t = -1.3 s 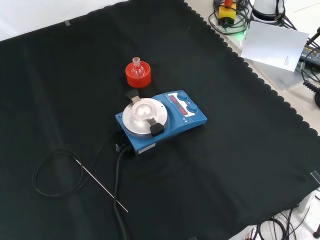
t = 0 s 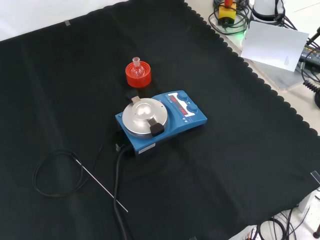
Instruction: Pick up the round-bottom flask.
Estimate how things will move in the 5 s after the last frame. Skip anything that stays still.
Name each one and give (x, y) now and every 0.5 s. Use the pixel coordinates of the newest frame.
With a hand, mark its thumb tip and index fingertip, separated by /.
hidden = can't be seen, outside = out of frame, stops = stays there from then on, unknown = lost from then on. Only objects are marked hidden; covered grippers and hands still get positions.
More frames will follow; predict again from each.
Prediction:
white five-fingered robot hand: outside (150, 13)/(125, 8) (148, 28)/(123, 23) (148, 46)/(121, 41) (150, 52)/(123, 47) (151, 57)/(125, 52) (150, 59)/(125, 54) (148, 61)/(124, 56) (145, 62)/(124, 58) (143, 63)/(124, 59) (142, 64)/(126, 61)

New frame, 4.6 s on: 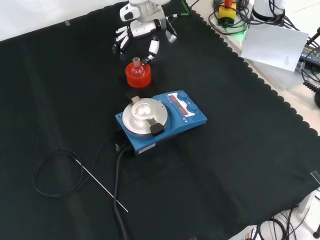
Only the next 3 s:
glass round-bottom flask: (138, 68) (138, 68) (138, 68) (138, 68) (137, 67) (136, 63) (135, 56)
white five-fingered robot hand: (142, 63)/(124, 59) (142, 64)/(127, 61) (142, 65)/(130, 62) (142, 65)/(131, 62) (142, 64)/(132, 62) (142, 60)/(131, 57) (141, 53)/(130, 50)

